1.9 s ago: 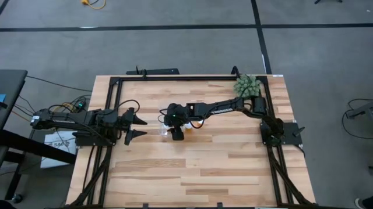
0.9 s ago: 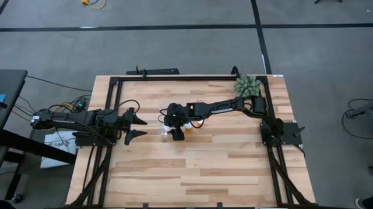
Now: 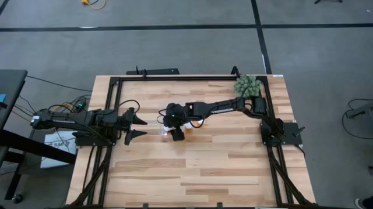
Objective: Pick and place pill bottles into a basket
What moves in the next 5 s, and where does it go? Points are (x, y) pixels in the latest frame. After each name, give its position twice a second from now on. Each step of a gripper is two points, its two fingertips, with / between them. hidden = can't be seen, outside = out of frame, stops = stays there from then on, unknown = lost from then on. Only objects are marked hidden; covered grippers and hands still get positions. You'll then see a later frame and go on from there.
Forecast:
robot's left gripper: (147, 124)/(147, 133) (147, 124)/(147, 133) (147, 125)/(147, 132) (147, 122)/(148, 128) (146, 120)/(148, 126) (146, 116)/(148, 123) stops
robot's right gripper: (168, 131)/(166, 122) (168, 127)/(166, 118) (188, 113)/(186, 103) (203, 106)/(203, 97) (214, 96)/(218, 88) (214, 114)/(218, 108) (208, 117)/(211, 109) (207, 120)/(210, 112) (205, 122)/(208, 114) (204, 121)/(207, 113) (201, 116)/(204, 108)

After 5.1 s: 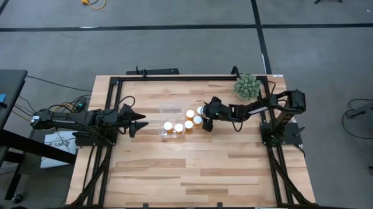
white-capped amber pill bottle: (200, 113) (200, 113) (200, 113) (195, 110) (187, 105) (180, 102) (176, 111) (175, 116) (175, 118) stops
robot's right gripper: (199, 117)/(202, 108) (199, 116)/(202, 108) (199, 115)/(201, 109) (197, 109)/(199, 104) (191, 98)/(194, 93) (179, 104)/(181, 97) (175, 113)/(176, 107) (174, 119)/(175, 113) stops

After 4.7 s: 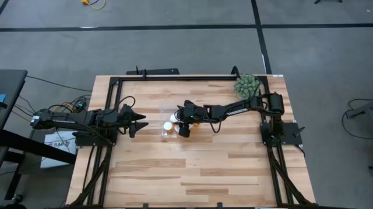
white-capped amber pill bottle: (168, 128) (168, 128) (168, 128) (169, 128) (172, 130) (176, 131) stops
robot's right gripper: (174, 122)/(176, 116) (175, 120)/(176, 114) (176, 119)/(178, 113) (177, 120)/(177, 114) (177, 122)/(178, 114) (175, 121)/(176, 113) (178, 116)/(178, 107) (206, 117)/(206, 111) (211, 124)/(211, 118) (209, 124)/(210, 119) (204, 126)/(205, 121)

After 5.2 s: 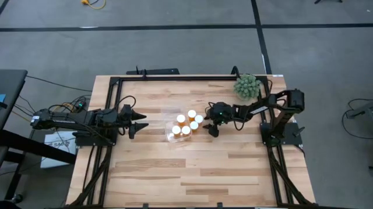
white-capped amber pill bottle: (199, 121) (199, 120) (199, 120) (199, 119) (199, 119) (199, 118) (203, 111) (196, 100) (189, 101) (183, 105) (178, 109)
robot's right gripper: (203, 127)/(205, 119) (200, 124)/(202, 115) (199, 127)/(201, 118) (196, 124)/(198, 115) (198, 122)/(199, 116) (198, 121)/(199, 115) (202, 114)/(204, 109) (194, 104)/(196, 98) (183, 105)/(184, 99) (175, 111)/(177, 106) (177, 112)/(178, 106)

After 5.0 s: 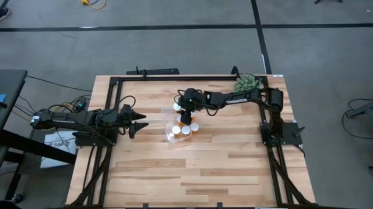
robot's right gripper: (177, 112)/(178, 106) (178, 114)/(180, 106) (178, 114)/(179, 106) (193, 99)/(194, 91) (212, 111)/(213, 105) (209, 126)/(211, 119) (204, 132)/(206, 125) (200, 135)/(201, 127) (194, 136)/(195, 127) stops

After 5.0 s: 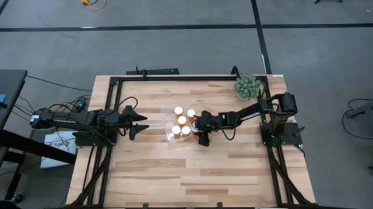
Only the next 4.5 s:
white-capped amber pill bottle: (195, 129) (199, 127) (190, 119) (176, 115) (172, 109) (169, 105) (168, 108) (168, 111) (167, 113) (167, 114)
robot's right gripper: (194, 134)/(195, 128) (197, 131)/(198, 125) (191, 125)/(192, 118) (174, 123)/(174, 117) (172, 110)/(171, 104) (167, 109)/(168, 103) (167, 117)/(169, 112) (166, 115)/(168, 109) stops

